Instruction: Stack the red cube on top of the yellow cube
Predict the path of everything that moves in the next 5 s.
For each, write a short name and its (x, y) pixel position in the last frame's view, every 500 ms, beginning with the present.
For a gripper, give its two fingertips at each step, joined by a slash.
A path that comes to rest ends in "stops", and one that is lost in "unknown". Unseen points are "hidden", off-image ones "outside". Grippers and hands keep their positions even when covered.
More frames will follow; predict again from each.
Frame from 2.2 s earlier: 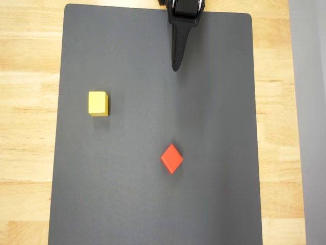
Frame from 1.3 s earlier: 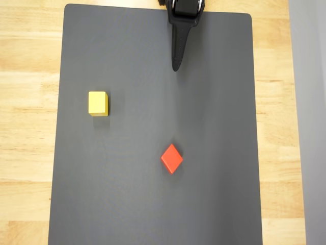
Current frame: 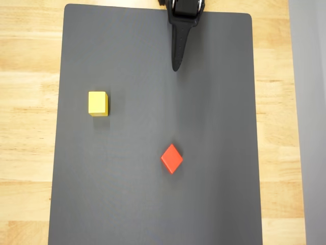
black robot gripper: (175, 70)/(175, 68) (177, 71)/(176, 69) (173, 79)/(171, 67) (172, 125)/(158, 97) (176, 158)/(154, 125) (180, 177)/(157, 140) (179, 178)/(161, 145) (176, 176)/(161, 149) (176, 168)/(166, 151) (168, 164)/(158, 148) (147, 157)/(137, 136)

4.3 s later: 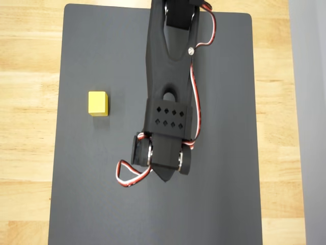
red cube: hidden hidden (122, 133) (107, 122) (83, 102) (82, 99) (86, 100) (91, 101) (94, 105) stops
black robot gripper: (176, 166)/(167, 152) (155, 160)/(146, 141) (135, 154)/(125, 130) (111, 140)/(102, 114) (86, 121)/(78, 96) (85, 117)/(77, 92) (90, 118)/(82, 92) (96, 120)/(87, 93) (108, 128)/(89, 94) (121, 134)/(91, 89) (133, 121)/(103, 80)

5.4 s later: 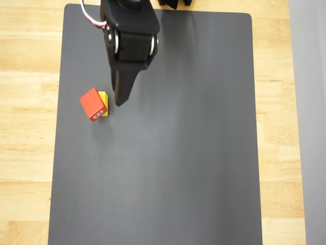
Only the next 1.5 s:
black robot gripper: (119, 105)/(115, 90) (178, 70)/(176, 68) (182, 57)/(181, 56) (175, 59)/(174, 57)

